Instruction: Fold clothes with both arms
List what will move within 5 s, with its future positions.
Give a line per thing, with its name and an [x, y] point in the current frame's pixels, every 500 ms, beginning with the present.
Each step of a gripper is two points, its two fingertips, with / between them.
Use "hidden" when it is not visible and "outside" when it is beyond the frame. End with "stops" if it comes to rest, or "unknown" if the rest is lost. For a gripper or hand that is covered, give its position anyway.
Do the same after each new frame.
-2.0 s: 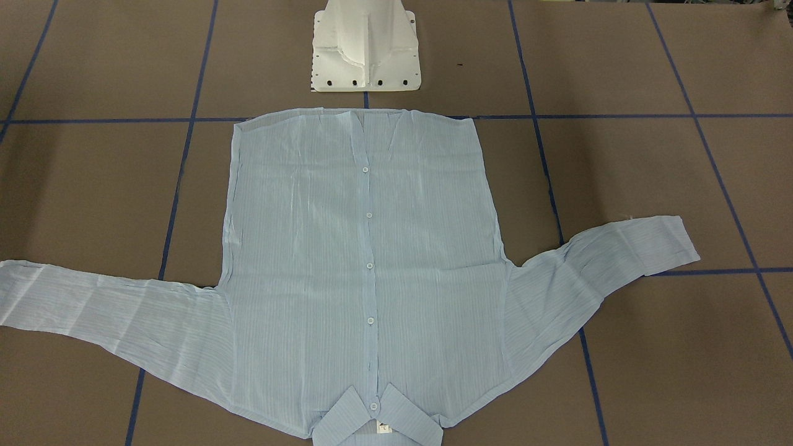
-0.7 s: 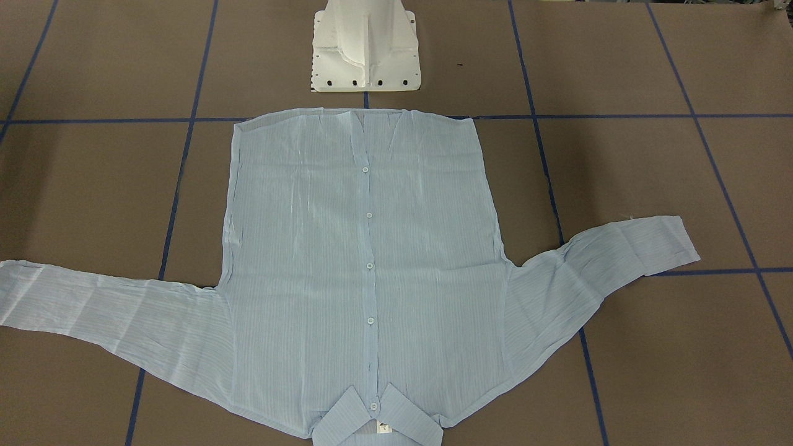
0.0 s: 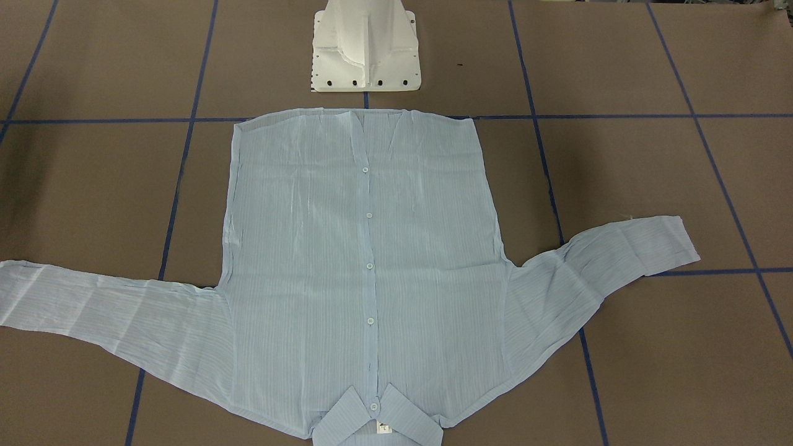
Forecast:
light blue button-up shirt: [354, 276] [354, 276] [354, 276] [354, 276] [354, 276] [354, 276] [354, 276] [355, 276] [360, 276] [379, 273] [391, 271]
robot's right gripper: outside outside [8, 271]/outside [13, 270]/outside [10, 273]/outside [7, 275]/outside outside [8, 277]/[8, 277] [97, 288]/[97, 288] [251, 288]/[251, 288] [379, 300]/[379, 300]

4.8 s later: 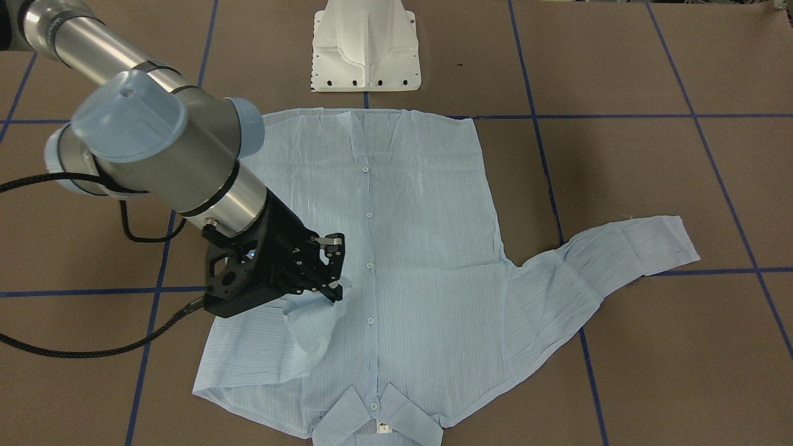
robot's left gripper: outside outside outside outside outside [787, 250]/[741, 245] [728, 245]/[690, 249] [719, 245]/[689, 249] [702, 236]/[676, 240] stops
robot's right gripper: [336, 296]/[336, 296] [413, 290]/[413, 290] [433, 279]/[433, 279] [489, 277]/[471, 283] [504, 267]/[456, 282] [455, 258]/[405, 270] [392, 251]/[340, 257] [376, 243]/[324, 249] stops

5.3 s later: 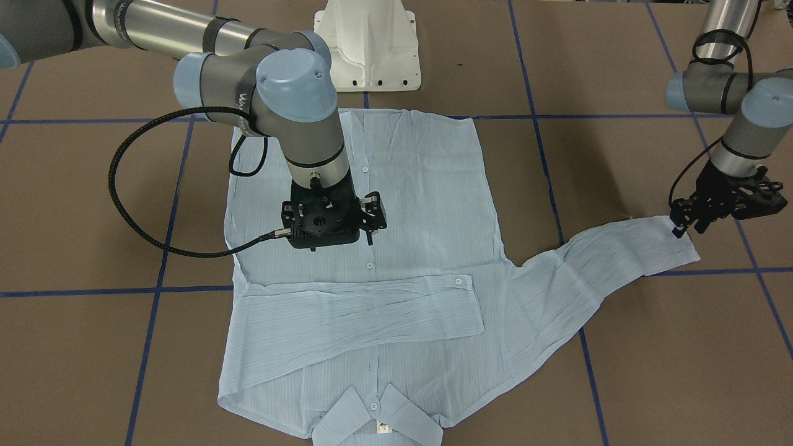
light blue button-up shirt: [394, 271] [394, 271] [394, 271] [394, 271] [394, 271] [393, 271] [391, 271] [386, 271] [380, 271] [374, 271] [371, 271]
robot's left gripper: [697, 233]/[676, 236] [694, 232]/[673, 235] [692, 232]/[674, 235] [688, 232]/[672, 235] [682, 233]/[674, 234] [675, 233]/[674, 233] [657, 226]/[656, 226] [604, 236]/[603, 236] [544, 235]/[544, 235] [503, 228]/[502, 228] [474, 242]/[474, 242]
robot's right gripper: [368, 242]/[316, 248] [367, 242]/[315, 248] [367, 238]/[314, 244] [364, 238]/[312, 244] [362, 239]/[309, 245] [348, 241]/[295, 247] [268, 237]/[211, 245] [167, 234]/[105, 245] [86, 224]/[23, 240] [68, 221]/[5, 237] [66, 221]/[3, 237]

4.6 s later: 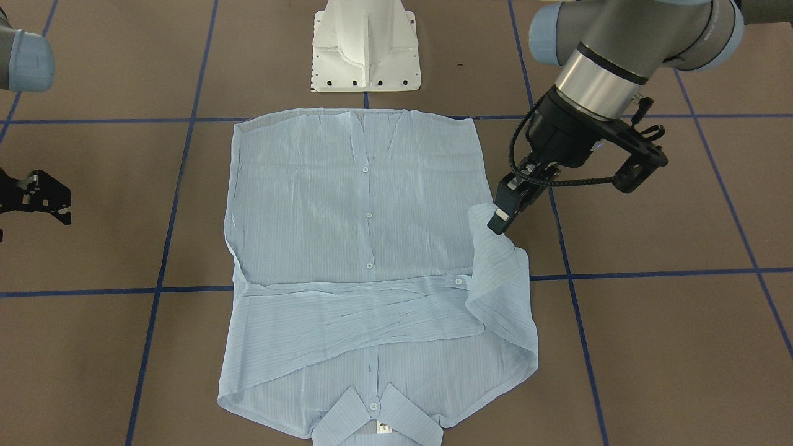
robot's left gripper: [495, 231]/[495, 231] [468, 244]/[467, 244] [418, 262]/[417, 262] [334, 278]/[334, 278] [305, 284]/[305, 284] [286, 270]/[279, 276] [300, 247]/[266, 262] [374, 212]/[336, 217] [445, 168]/[403, 164] [457, 150]/[415, 144] [454, 148]/[412, 141]
robot's right gripper: [67, 221]/[4, 237] [66, 221]/[3, 237] [66, 221]/[3, 237] [66, 222]/[3, 237] [65, 222]/[3, 237] [66, 222]/[3, 237] [69, 220]/[6, 236] [122, 199]/[64, 211] [212, 174]/[162, 180] [257, 143]/[213, 145] [257, 140]/[216, 140]

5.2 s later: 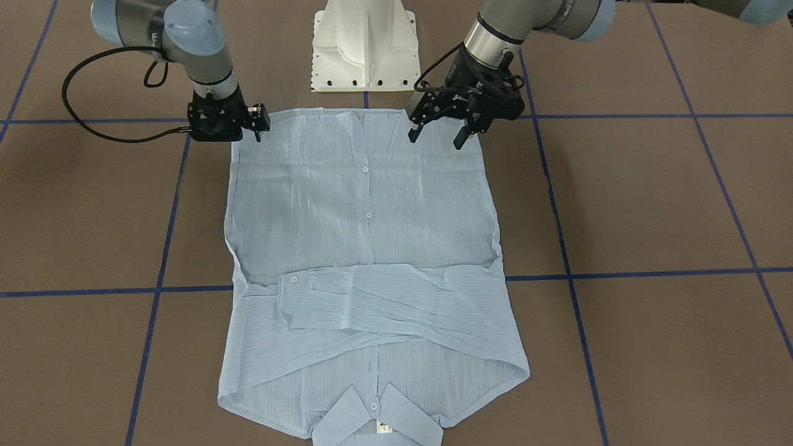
robot's left gripper: [453, 148]/[412, 141] [453, 149]/[411, 141] [453, 149]/[411, 142] [453, 149]/[411, 142] [453, 149]/[412, 142] [455, 150]/[413, 144] [466, 150]/[426, 146] [473, 129]/[437, 131] [481, 127]/[449, 131] [479, 132]/[456, 135] [477, 133]/[459, 135]
robot's right gripper: [257, 140]/[217, 140] [255, 137]/[226, 137] [252, 135]/[226, 135] [251, 133]/[226, 133] [244, 134]/[232, 134] [238, 134]/[238, 134] [247, 128]/[247, 128] stops

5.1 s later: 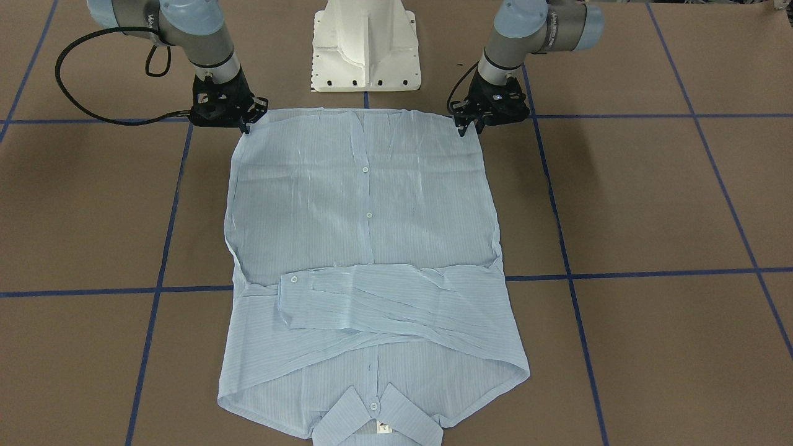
light blue button-up shirt: [369, 271] [369, 271] [369, 271] [369, 270] [369, 273] [369, 277] [369, 280] [370, 287] [370, 294] [370, 306] [370, 319]
robot's left gripper: [476, 133]/[459, 135] [474, 132]/[460, 134] [467, 132]/[466, 132] [469, 132]/[469, 132] [475, 139]/[475, 139] [478, 142]/[478, 142] [480, 143]/[479, 143] [484, 143]/[484, 143] [495, 151]/[495, 151] [511, 179]/[511, 179] [523, 249]/[523, 249]
robot's right gripper: [247, 132]/[247, 132] [246, 132]/[246, 132] [245, 133]/[245, 133] [239, 140]/[239, 140] [233, 144]/[233, 144] [228, 147]/[228, 147] [223, 149]/[223, 149] [216, 153]/[216, 153] [215, 169]/[215, 169] [211, 211]/[211, 211] [198, 280]/[198, 280]

